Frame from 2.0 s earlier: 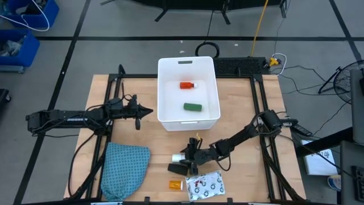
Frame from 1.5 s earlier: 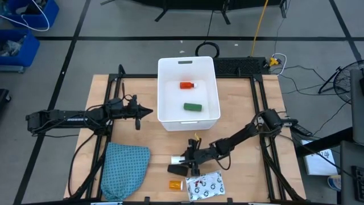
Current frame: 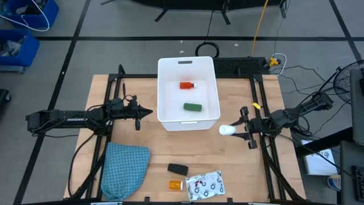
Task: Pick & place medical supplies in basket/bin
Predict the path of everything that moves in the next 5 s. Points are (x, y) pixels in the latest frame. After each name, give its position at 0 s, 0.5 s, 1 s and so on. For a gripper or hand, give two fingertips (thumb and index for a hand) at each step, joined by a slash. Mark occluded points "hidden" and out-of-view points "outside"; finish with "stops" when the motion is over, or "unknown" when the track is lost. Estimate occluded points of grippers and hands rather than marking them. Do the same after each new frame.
white pill bottle: (227, 130) (219, 94) (193, 67) (183, 84) (183, 91) (179, 84) (175, 85) (176, 92) (178, 93) (180, 89) (180, 87)
human hand: outside outside outside (201, 203)/(200, 197) (199, 203)/(197, 195) (197, 203)/(196, 196) (192, 204)/(190, 199) (193, 204)/(190, 198) (196, 204)/(193, 197) (198, 203)/(196, 195) outside
robot's right gripper: (231, 133)/(229, 126) (222, 98)/(224, 91) (197, 70)/(197, 63) (186, 85)/(185, 79) (186, 92)/(185, 87) (182, 86)/(181, 80) (175, 84)/(174, 78) (179, 94)/(179, 89) (181, 95)/(181, 89) (182, 87)/(181, 79) (201, 76)/(201, 71)

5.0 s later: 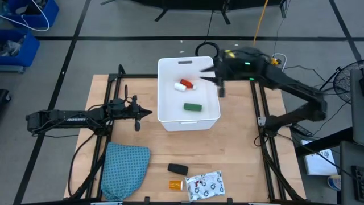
black bandage roll: (178, 169) (178, 169) (178, 169) (178, 169) (178, 169) (178, 169) (178, 168) (178, 166) (178, 164) (168, 144) (148, 106)
robot's left gripper: (152, 112)/(152, 112) (152, 112)/(152, 112) (152, 112)/(152, 113) (155, 117)/(155, 117) (165, 140)/(165, 140) (177, 164)/(175, 170) (177, 162)/(172, 178) (177, 159)/(173, 174) (175, 165)/(173, 169) (167, 143)/(165, 148) (148, 104)/(149, 108)
robot's right gripper: (201, 76)/(201, 71) (217, 95)/(217, 94) (221, 108)/(221, 108) (224, 103)/(224, 103) (223, 104)/(223, 104) (223, 105)/(223, 105) (223, 108)/(223, 108) stops

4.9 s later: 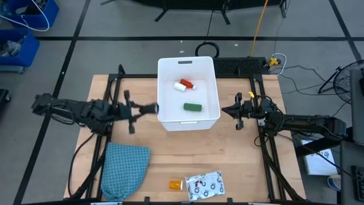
black bandage roll: (149, 109) (143, 96) (162, 90) (182, 84) (197, 82) (198, 94) (195, 99) (193, 100) (194, 102) stops
robot's left gripper: (150, 107)/(151, 112) (144, 97)/(146, 100) (136, 78)/(138, 81) (170, 60)/(172, 64) (193, 82)/(193, 86) (194, 93)/(194, 96) (191, 98)/(191, 101) (189, 100)/(189, 103) (190, 100)/(190, 108) (190, 92)/(191, 101) (174, 97)/(174, 103)

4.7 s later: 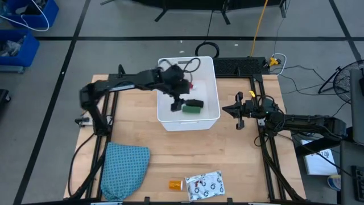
white patterned pouch: (205, 186) (205, 186) (205, 186) (205, 186) (205, 186) (205, 186) (205, 186) (205, 186) (205, 186) (204, 182) (210, 170)
robot's left gripper: (189, 93)/(188, 102) (165, 109)/(164, 110) (157, 122)/(157, 122) stops
robot's right gripper: (223, 108)/(223, 108) (222, 108)/(222, 108) (222, 108)/(222, 108) (229, 103)/(229, 103) (224, 114)/(224, 114) (218, 155)/(216, 147) (213, 180)/(211, 169) (205, 184)/(204, 174) (207, 181)/(206, 171) (204, 174)/(204, 170) (210, 168)/(210, 168)

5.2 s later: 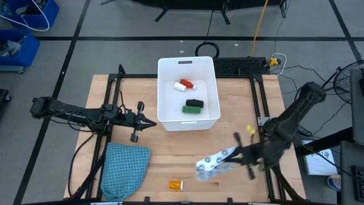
white patterned pouch: (217, 163) (233, 136) (230, 125) (224, 124) (213, 103) (197, 84) (186, 88) (183, 92) stops
robot's left gripper: (157, 124)/(157, 125) (158, 120)/(158, 121) (157, 113)/(157, 114) (157, 111)/(158, 112) (158, 112)/(158, 113) (158, 112)/(158, 113) (158, 113)/(158, 114) (158, 114)/(158, 115) (158, 114)/(158, 115) (158, 113)/(158, 114) (157, 110)/(157, 111)
robot's right gripper: (222, 162)/(222, 162) (244, 135)/(244, 135) (240, 123)/(240, 123) (235, 121)/(235, 121) (222, 101)/(222, 101) (203, 73)/(203, 73) (184, 81)/(184, 81) (183, 87)/(183, 86) (189, 80)/(190, 72) (216, 97)/(216, 96) (237, 107)/(237, 107)

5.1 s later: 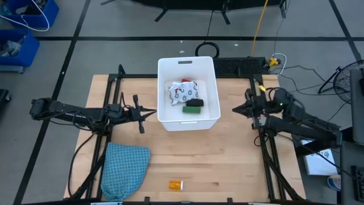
robot's left gripper: (157, 110)/(157, 111) (157, 110)/(157, 111) (156, 108)/(156, 108) (149, 109)/(149, 109) (161, 124)/(161, 125) (172, 171)/(172, 173) (177, 175)/(175, 190) (180, 182)/(178, 199) (179, 179)/(178, 195) (176, 174)/(176, 190) (174, 176)/(173, 183)
robot's right gripper: (234, 109)/(234, 109) (228, 121)/(228, 121) (231, 124)/(231, 124) (237, 124)/(237, 124) (235, 119)/(235, 119) (235, 122)/(235, 122) stops

